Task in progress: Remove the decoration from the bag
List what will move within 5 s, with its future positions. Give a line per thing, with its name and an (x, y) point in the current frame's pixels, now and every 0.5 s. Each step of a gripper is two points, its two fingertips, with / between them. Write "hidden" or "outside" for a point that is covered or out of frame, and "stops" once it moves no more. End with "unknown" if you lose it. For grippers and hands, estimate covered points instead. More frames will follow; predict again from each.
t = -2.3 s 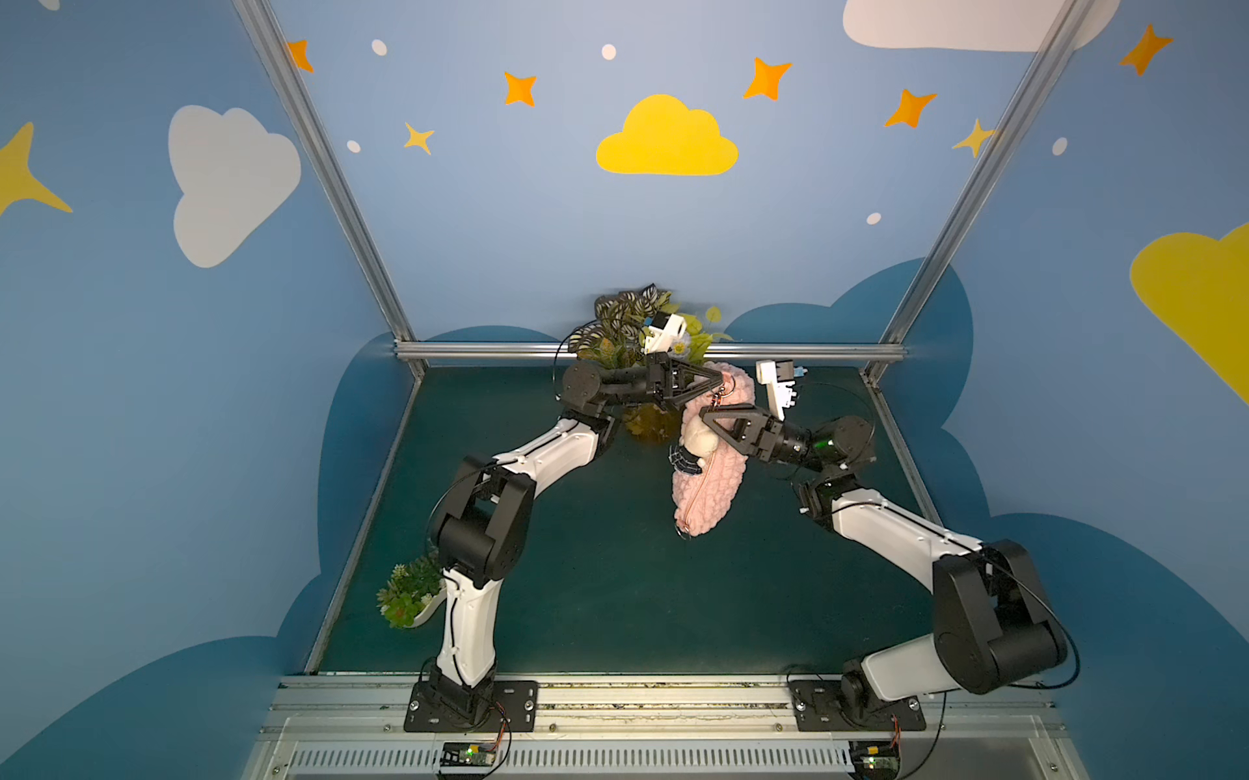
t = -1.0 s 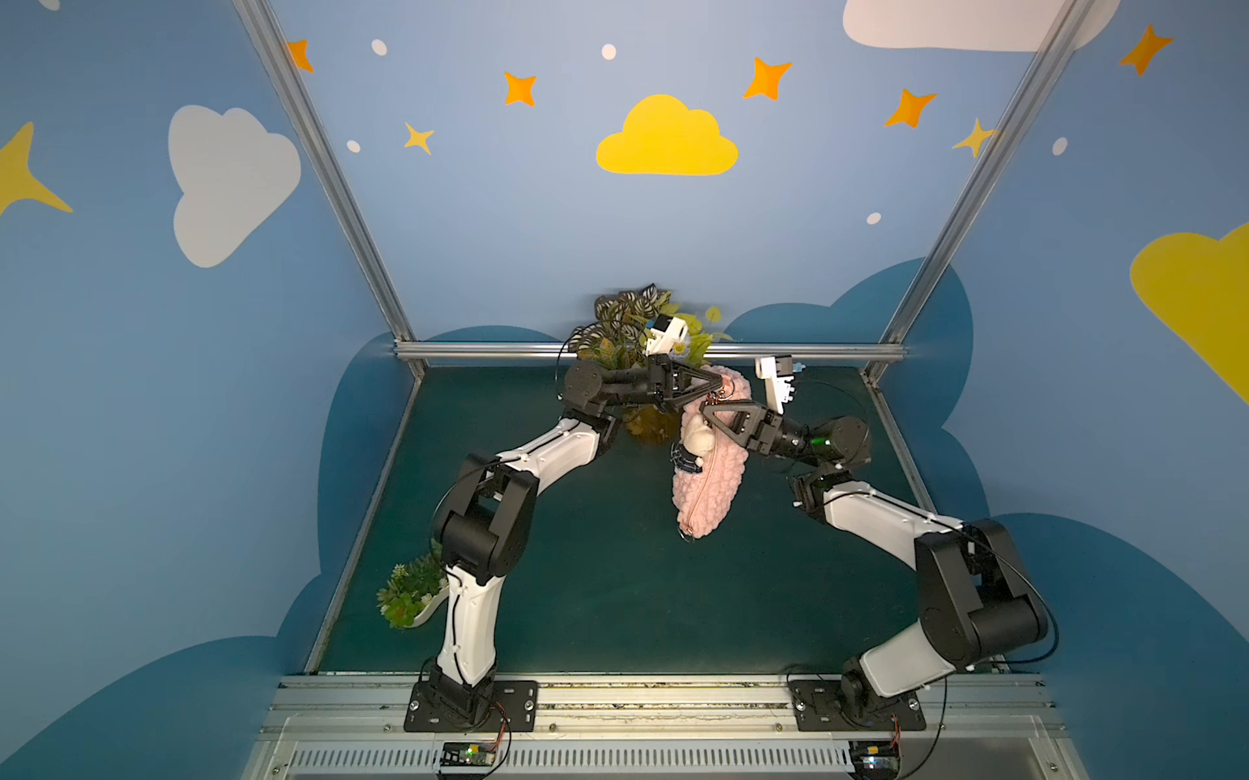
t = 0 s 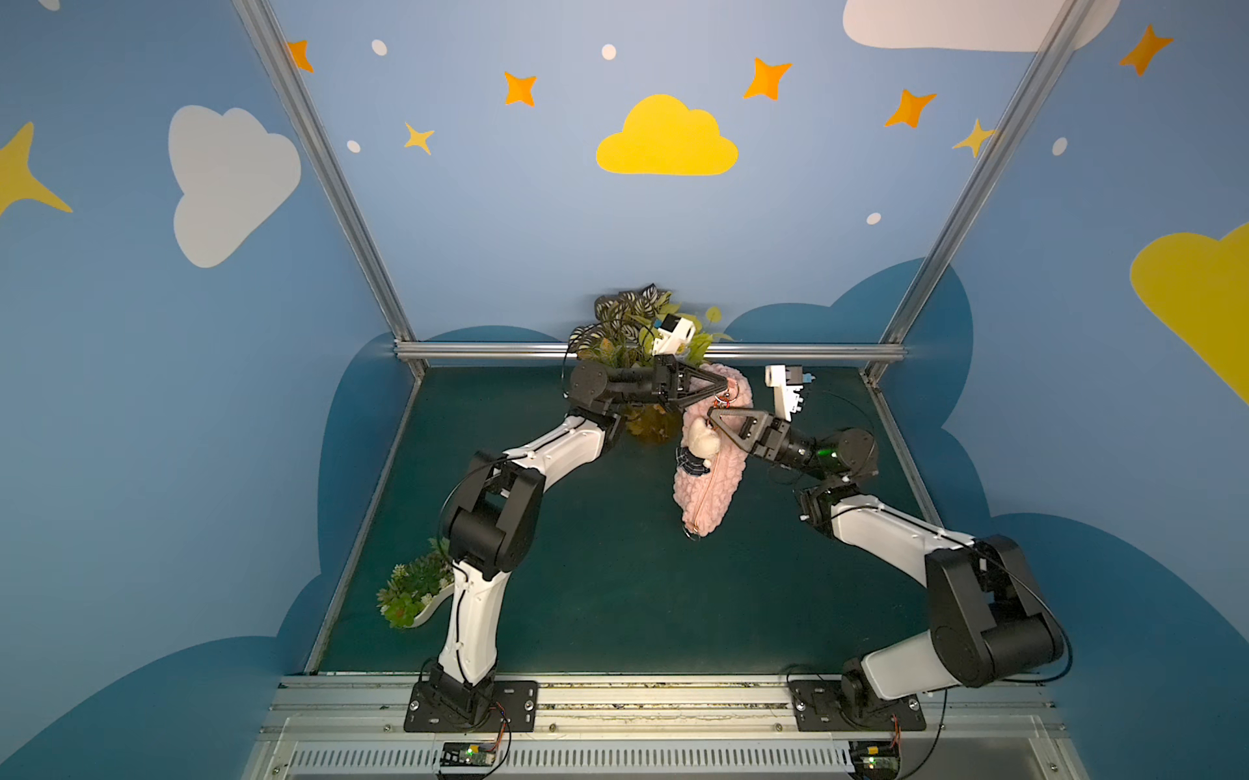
left gripper: (728, 380)/(728, 386) (729, 375)/(729, 381) (731, 370)/(731, 376) (731, 367)/(731, 372) (730, 367)/(730, 372) (730, 367)/(730, 372) (731, 367)/(731, 372) (735, 362)/(735, 368) (740, 358)/(740, 363) stops
right gripper: (708, 409)/(708, 415) (711, 413)/(711, 421) (713, 415)/(714, 426) (714, 417)/(718, 428) (714, 411)/(715, 418) (710, 405)/(710, 411) (707, 401)/(707, 406) (708, 395)/(708, 404) (712, 391)/(712, 402) stops

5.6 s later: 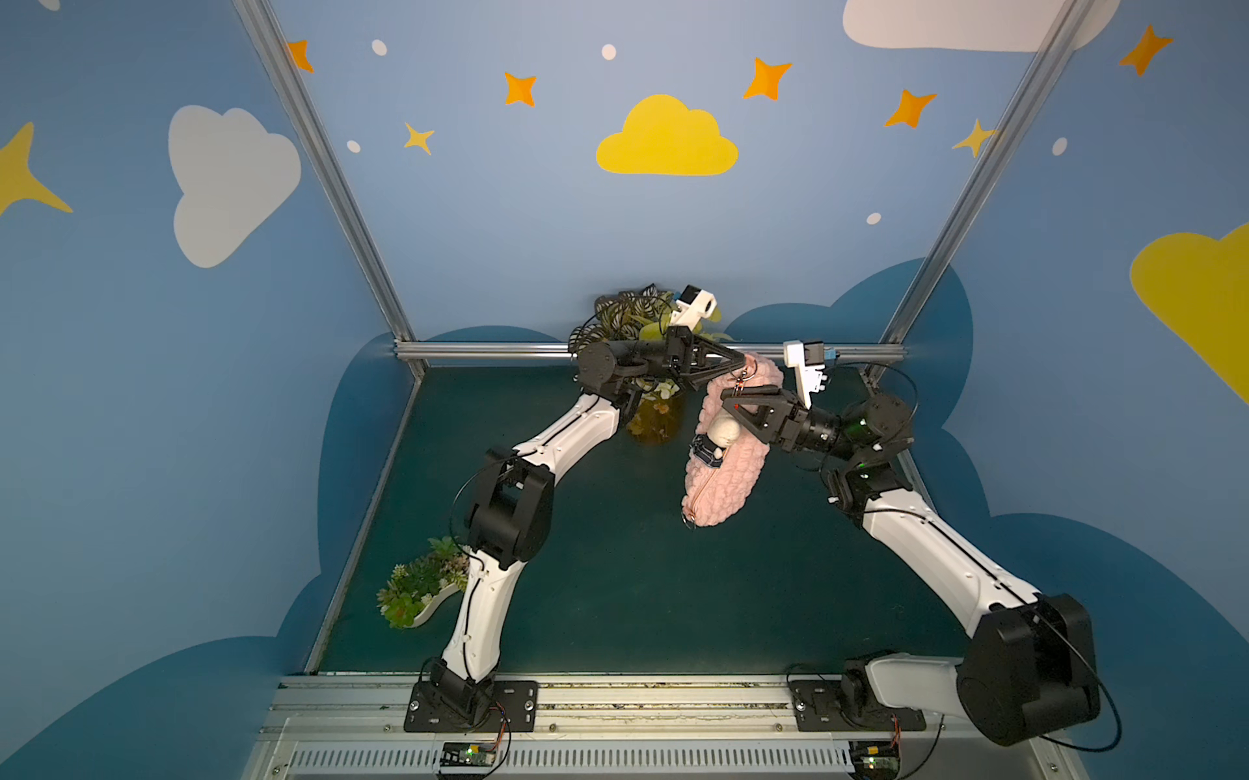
pink puffy bag: (730, 439) (729, 439) (728, 439) (731, 437) (727, 437) (726, 437) (726, 437) (718, 439) (720, 452) (711, 450) (702, 448)
small plush doll charm: (716, 439) (716, 438) (716, 437) (716, 434) (716, 431) (718, 432) (720, 433) (712, 441) (705, 445) (693, 448) (682, 451)
left gripper: (747, 357)/(747, 363) (747, 356)/(747, 362) (747, 355)/(747, 361) (747, 355)/(747, 361) (744, 353)/(744, 359) (742, 354)/(742, 360) (740, 355)/(740, 361) (734, 367)/(734, 372) (732, 374)/(732, 380) (719, 387)/(719, 392) (706, 399)/(706, 405)
right gripper: (722, 390)/(722, 400) (724, 389)/(724, 398) (726, 388)/(726, 396) (728, 385)/(726, 394) (731, 384)/(728, 394) (731, 386)/(728, 394) (730, 388)/(728, 394) (718, 400)/(716, 408) (710, 404)/(710, 409) (701, 410)/(701, 416) (691, 417)/(691, 423)

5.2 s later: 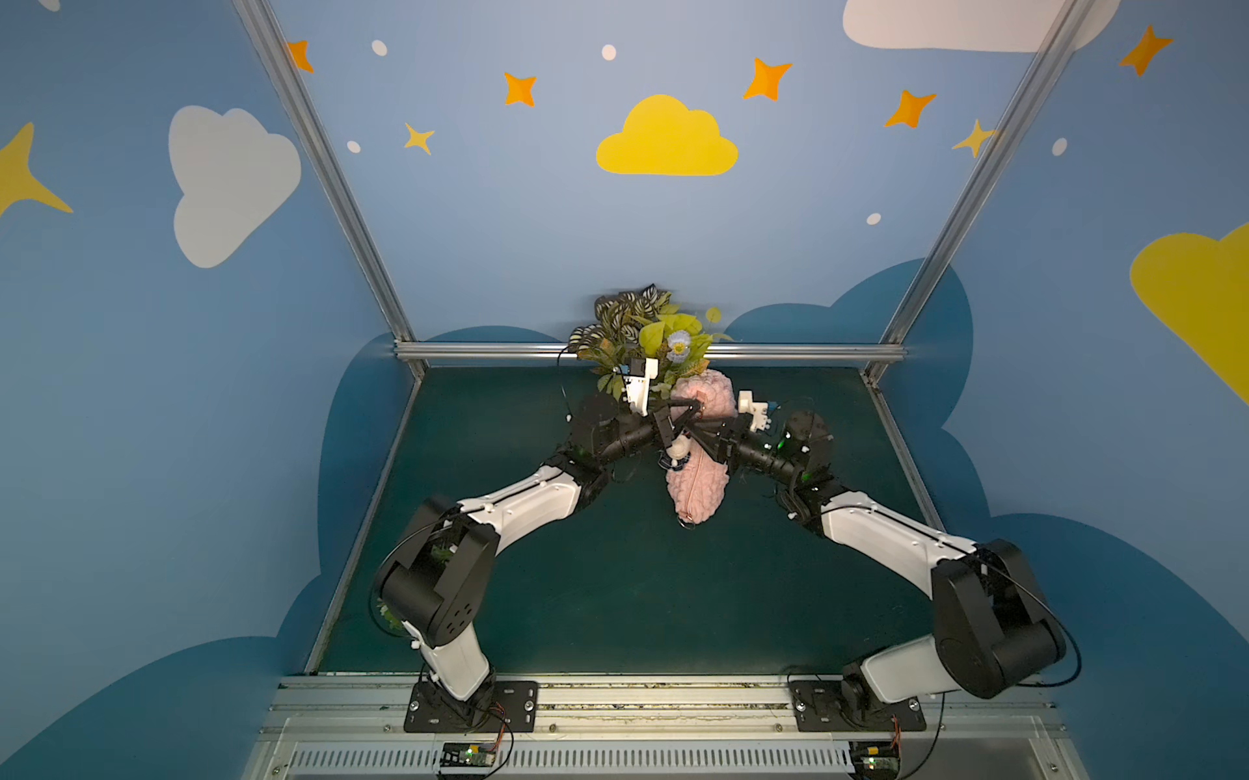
pink puffy bag: (699, 447) (697, 447) (689, 462) (671, 482) (678, 488) (699, 478) (683, 450) stops
small plush doll charm: (677, 452) (669, 447) (742, 464) (758, 480) (779, 503) (814, 500) (833, 484) stops
left gripper: (701, 404)/(701, 409) (689, 394)/(691, 400) (683, 390)/(685, 396) (667, 409)/(669, 415) (675, 440)/(671, 441) (711, 472)/(685, 455) (706, 454)/(673, 431) (608, 438)/(590, 430) (524, 429)/(518, 433) (507, 442)/(502, 448) (515, 439)/(509, 447)
right gripper: (687, 419)/(687, 425) (679, 413)/(679, 421) (761, 437)/(761, 445) (774, 454)/(772, 460) (794, 479)/(794, 485) (824, 478)/(827, 486) (824, 452)/(837, 468) (837, 445)/(857, 443) (837, 432)/(861, 416) (784, 406)/(805, 388) (730, 411)/(749, 395)

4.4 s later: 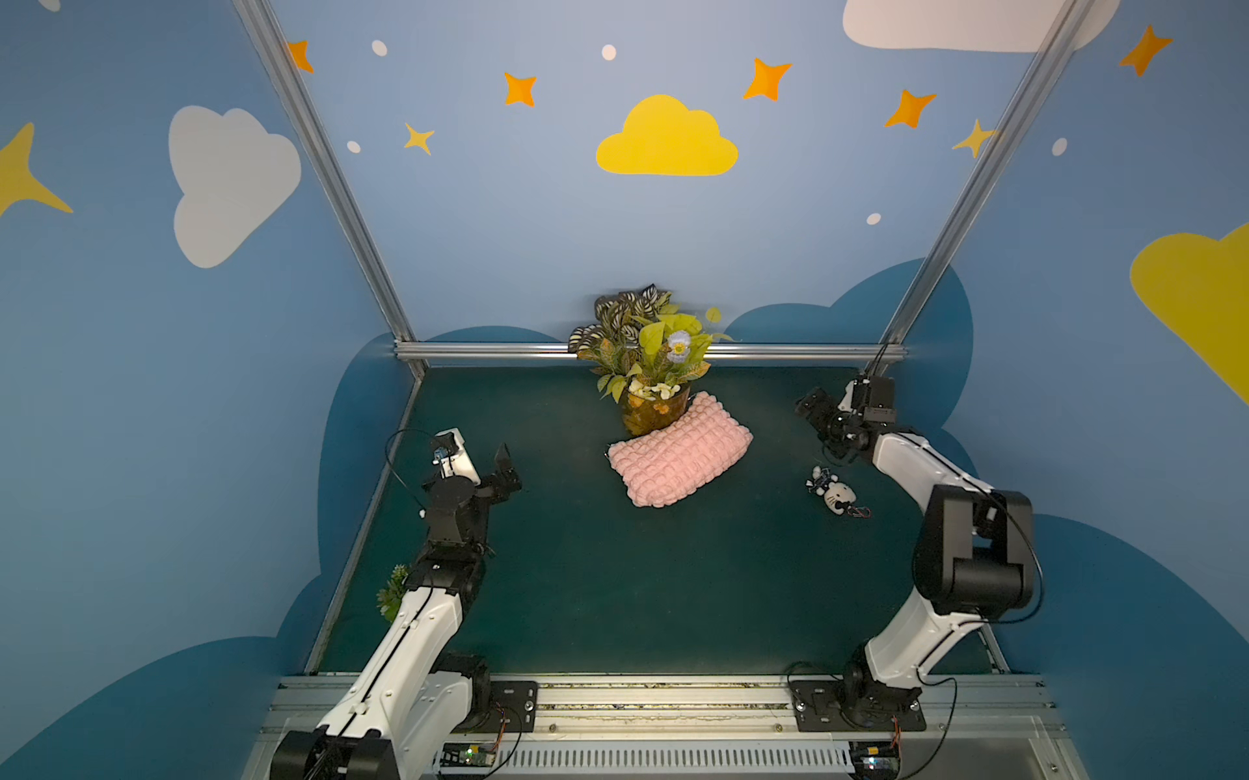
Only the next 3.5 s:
pink puffy bag: (681, 452) (681, 452) (662, 471) (650, 482) stops
left gripper: (505, 443)/(500, 448) (515, 441)/(509, 448) (516, 433)/(509, 442) (523, 426)/(515, 436) (534, 441)/(527, 455) (543, 491)/(538, 515) stops
right gripper: (796, 406)/(818, 388) (734, 406)/(751, 390) (717, 431)/(739, 416) (745, 440)/(770, 420) (803, 442)/(826, 415) (805, 473)/(824, 445) (800, 503)/(811, 472) (797, 504)/(803, 476)

